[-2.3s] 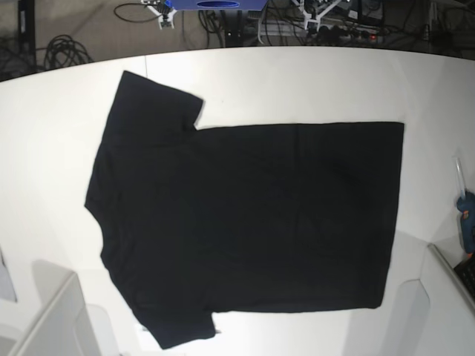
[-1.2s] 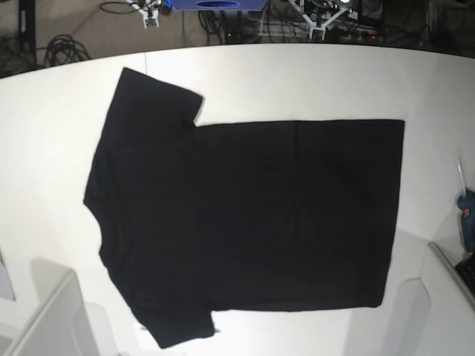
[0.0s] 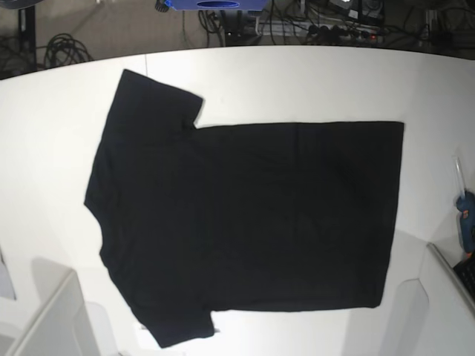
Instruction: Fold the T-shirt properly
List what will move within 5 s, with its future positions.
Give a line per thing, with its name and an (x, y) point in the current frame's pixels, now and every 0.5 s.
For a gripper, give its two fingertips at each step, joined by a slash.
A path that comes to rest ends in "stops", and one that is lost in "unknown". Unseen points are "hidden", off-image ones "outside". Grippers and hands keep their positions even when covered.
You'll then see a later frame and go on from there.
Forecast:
robot's left gripper: outside outside outside outside (432, 33)/(432, 33) (428, 71)/(428, 71) (447, 107)/(447, 107) (451, 101)/(424, 115) (432, 105)/(411, 123) (401, 139)/(379, 155) (384, 141)/(383, 141)
robot's right gripper: outside outside outside outside (95, 32)/(95, 32) (93, 89)/(93, 89) (122, 126)/(104, 117) (103, 125)/(90, 112) (125, 122)/(113, 113) (123, 113)/(122, 112) (117, 113)/(117, 113)

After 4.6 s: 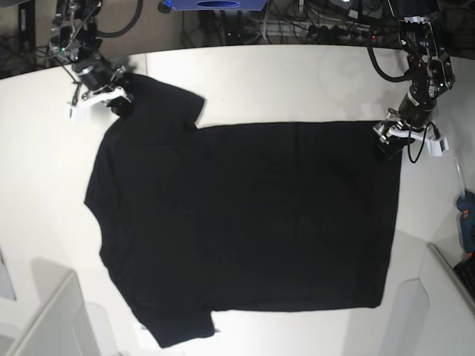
black T-shirt: (237, 212) (235, 211) (223, 194) (224, 183) (225, 173) (226, 175) (227, 183) (226, 194) (226, 200) (226, 204) (226, 206)
robot's left gripper: (399, 141)/(377, 156) (381, 139)/(380, 139) (374, 122)/(374, 123) (373, 98)/(372, 98) (374, 91)/(373, 91) (380, 106)/(379, 106) (380, 136)/(379, 136) (380, 142)/(380, 142) (385, 154)/(384, 155) (386, 165)/(385, 165) (386, 175)/(385, 175)
robot's right gripper: (123, 113)/(122, 112) (117, 113)/(116, 112) (98, 96)/(98, 96) (101, 78)/(100, 77) (97, 80)/(97, 80) (92, 99)/(91, 99) (94, 132)/(93, 132) (89, 159)/(88, 158) (97, 175)/(97, 175) (96, 183)/(95, 183) (96, 191)/(96, 190)

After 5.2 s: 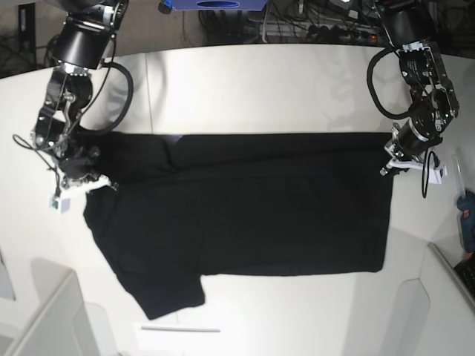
black T-shirt: (226, 207) (226, 208) (226, 209) (226, 209) (226, 209) (226, 209) (226, 209) (226, 208) (225, 197) (224, 177) (224, 158)
robot's left gripper: (386, 174)/(385, 175) (387, 175)/(387, 175) (389, 173)/(385, 178) (416, 142)/(395, 164) (404, 131)/(386, 154) (402, 141)/(385, 165) (385, 146)/(380, 152) (381, 146)/(380, 147) (384, 136)/(383, 137) (384, 114)/(383, 115) (383, 94)/(382, 94)
robot's right gripper: (95, 195)/(95, 195) (109, 208)/(109, 207) (113, 207)/(104, 202) (72, 168)/(58, 155) (93, 142)/(79, 124) (92, 162)/(80, 142) (89, 163)/(77, 143) (83, 151)/(83, 151) (78, 137)/(78, 137) (72, 120)/(71, 120) (71, 99)/(70, 99)

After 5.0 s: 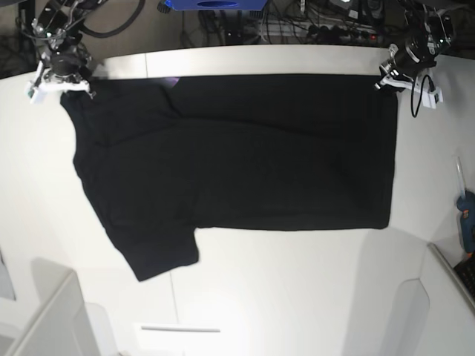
black T-shirt: (224, 158) (224, 146) (224, 139) (230, 136) (234, 133) stops
robot's left gripper: (383, 94)/(382, 94) (383, 77)/(382, 78) (383, 68)/(382, 69) (396, 63)/(392, 66) (429, 86)/(402, 103) (441, 154)/(441, 154) (438, 145)/(421, 153) (445, 146)/(414, 161) (439, 151)/(407, 160) (441, 162)/(411, 175) (444, 184)/(415, 200)
robot's right gripper: (71, 99)/(70, 99) (73, 81)/(72, 80) (70, 82)/(69, 81) (72, 86)/(66, 79) (48, 105)/(36, 87) (83, 187)/(65, 175) (110, 239)/(91, 230) (126, 248)/(104, 240) (141, 242)/(119, 235) (135, 237)/(134, 236) (139, 237)/(138, 236)

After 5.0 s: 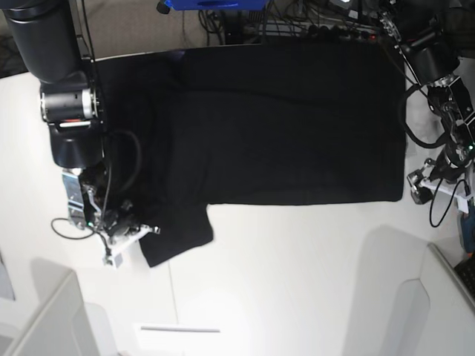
black T-shirt: (234, 133) (234, 133) (234, 133) (234, 133) (234, 132) (235, 132) (234, 126) (232, 116) (229, 105) (231, 101) (233, 99)
robot's left gripper: (444, 184)/(415, 200) (415, 189)/(385, 201) (403, 195)/(386, 202) (394, 201)/(394, 201) (391, 202)/(391, 202) (395, 186)/(394, 186) (389, 167)/(389, 167) (387, 151)/(386, 151) (401, 142)/(401, 142) (399, 130)/(398, 130) (398, 123)/(397, 123)
robot's right gripper: (139, 237)/(138, 236) (138, 237)/(138, 236) (138, 237)/(137, 236) (133, 240)/(132, 240) (125, 240)/(124, 240) (112, 225)/(112, 225) (112, 202)/(111, 202) (96, 183)/(95, 183) (83, 171)/(82, 171) (74, 149)/(73, 149) (78, 120)/(77, 120)

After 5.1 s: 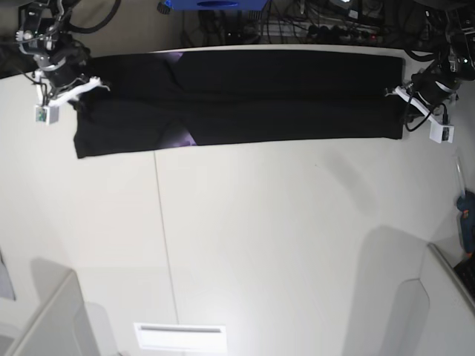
black T-shirt: (234, 99) (235, 98) (235, 96) (235, 97) (235, 100) (234, 109) (230, 129) stops
robot's left gripper: (398, 121)/(397, 121) (402, 113)/(401, 113) (401, 107)/(400, 107) (435, 107)/(402, 108) (388, 98)/(388, 98) (390, 107)/(390, 107) (394, 133)/(394, 133) (422, 136)/(420, 137) (419, 121)/(397, 135) (395, 132)/(375, 143) (392, 133)/(390, 134)
robot's right gripper: (81, 115)/(80, 115) (83, 105)/(82, 105) (85, 99)/(85, 99) (69, 104)/(56, 98) (83, 111)/(83, 111) (86, 119)/(86, 119) (81, 143)/(81, 143) (87, 155)/(87, 155) (101, 146)/(100, 146) stops

